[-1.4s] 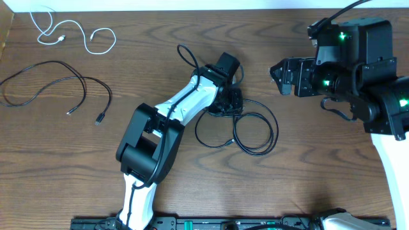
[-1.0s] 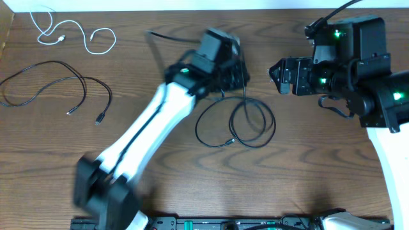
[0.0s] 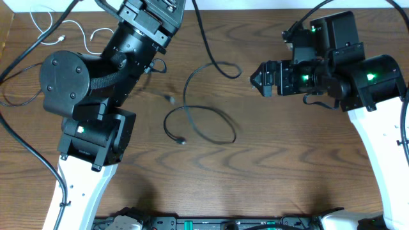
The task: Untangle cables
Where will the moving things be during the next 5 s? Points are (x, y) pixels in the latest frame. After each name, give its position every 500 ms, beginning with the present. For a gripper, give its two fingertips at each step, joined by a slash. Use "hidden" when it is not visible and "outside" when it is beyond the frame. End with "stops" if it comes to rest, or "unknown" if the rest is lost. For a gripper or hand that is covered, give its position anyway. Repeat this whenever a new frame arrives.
long black cable: (204, 88) (204, 89) (204, 89) (203, 89) (203, 89) (199, 90) (201, 91) (197, 96) (197, 92) stops
robot's right gripper: (251, 80)/(284, 77) (234, 95)/(259, 75) (225, 96)/(244, 60) (224, 88)/(233, 67) (230, 79)/(233, 74) (232, 77)/(232, 77) (231, 74)/(231, 74) (222, 90)/(239, 67) (213, 84)/(222, 71) (217, 79)/(221, 73) (221, 78)/(221, 77)

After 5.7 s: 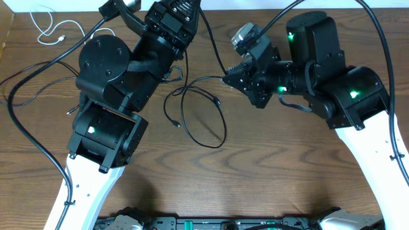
long black cable: (198, 91) (197, 91) (197, 91) (196, 93) (197, 95) (201, 106) (207, 105) (216, 91) (206, 118) (204, 125) (204, 125)
robot's left gripper: outside outside outside outside outside (175, 36)/(178, 32) (174, 59)/(191, 48) (206, 69)/(224, 68) (230, 68)/(243, 76) (177, 106)/(198, 108) (169, 137)/(193, 138)
robot's right gripper: (225, 78)/(227, 76) (224, 80)/(228, 75) (222, 81)/(226, 75) (220, 81)/(221, 79) (221, 80)/(221, 80) (219, 85)/(219, 85) (225, 82)/(225, 82) (239, 47)/(239, 47) (247, 31)/(247, 31) (277, 51)/(290, 58) (284, 53)/(311, 64)

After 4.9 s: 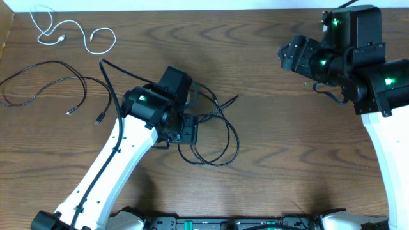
long black cable: (204, 125) (204, 125) (204, 125) (204, 125) (204, 125) (204, 125) (204, 124) (206, 122) (206, 115) (202, 105) (197, 95)
robot's left gripper: (172, 134)/(195, 136) (157, 143)/(184, 142) (172, 143)/(193, 138) (190, 145)/(205, 141) (190, 143)/(200, 140) (191, 142)/(197, 140) (192, 142)/(195, 142) (195, 142)/(196, 141) (212, 117)/(213, 117) (216, 78)/(216, 78) (183, 46)/(184, 46)
robot's right gripper: (282, 51)/(309, 62) (286, 54)/(313, 65) (280, 58)/(306, 68) (279, 58)/(306, 69) (279, 59)/(306, 69) (279, 60)/(306, 70) (279, 60)/(306, 70) (279, 60)/(307, 70) (277, 62)/(309, 72) stops

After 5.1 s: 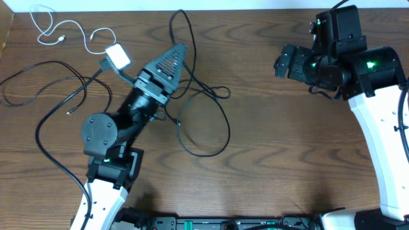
long black cable: (197, 93) (174, 101) (151, 112) (128, 122) (109, 128) (92, 133) (82, 134) (78, 135) (76, 136) stops
robot's left gripper: (178, 45)/(178, 45) (128, 38)/(128, 37) (70, 60)/(70, 59) (21, 111)/(22, 109) outside outside outside outside (65, 73)/(77, 64) (115, 82)/(116, 81) (119, 92)/(120, 91)
robot's right gripper: (277, 64)/(310, 74) (277, 64)/(310, 74) (272, 68)/(305, 76) (270, 65)/(302, 74) (272, 62)/(306, 70) (274, 55)/(308, 63) (274, 55)/(309, 63) (274, 56)/(309, 64) (275, 57)/(309, 66) stops

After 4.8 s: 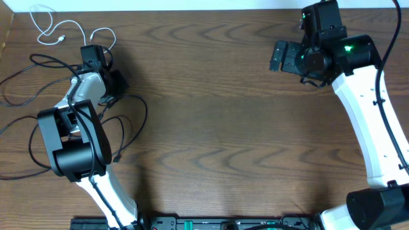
robot's left gripper: (118, 89)/(119, 88) (121, 105)/(122, 104) (122, 123)/(123, 122) (104, 106)/(108, 104) (100, 108)/(118, 96) (100, 109)/(122, 101) (91, 146)/(129, 137) (93, 151)/(131, 142) stops
robot's right gripper: (274, 60)/(308, 68) (274, 60)/(308, 68) (274, 62)/(308, 70) (274, 62)/(308, 70) (271, 69)/(305, 77) (272, 80)/(308, 87) (276, 123)/(321, 115) (295, 144)/(340, 138) (293, 147)/(337, 140) (294, 146)/(339, 139) (319, 128)/(362, 133)

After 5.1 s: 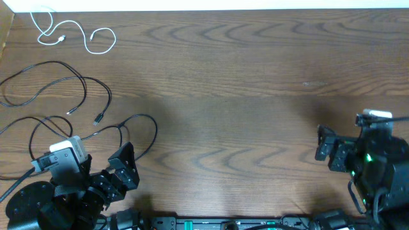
robot's left gripper: (93, 151)/(131, 142) (93, 151)/(131, 142) (93, 151)/(131, 142) (93, 151)/(131, 142) (93, 151)/(131, 142) (93, 151)/(131, 142) (93, 151)/(131, 142) (93, 151)/(131, 142) (93, 151)/(131, 142) (93, 151)/(131, 142) (98, 159)/(136, 150)
robot's right gripper: (321, 127)/(364, 132) (322, 136)/(360, 141) (320, 127)/(357, 131) (314, 125)/(349, 128) (311, 127)/(346, 129) (306, 129)/(342, 128) stops

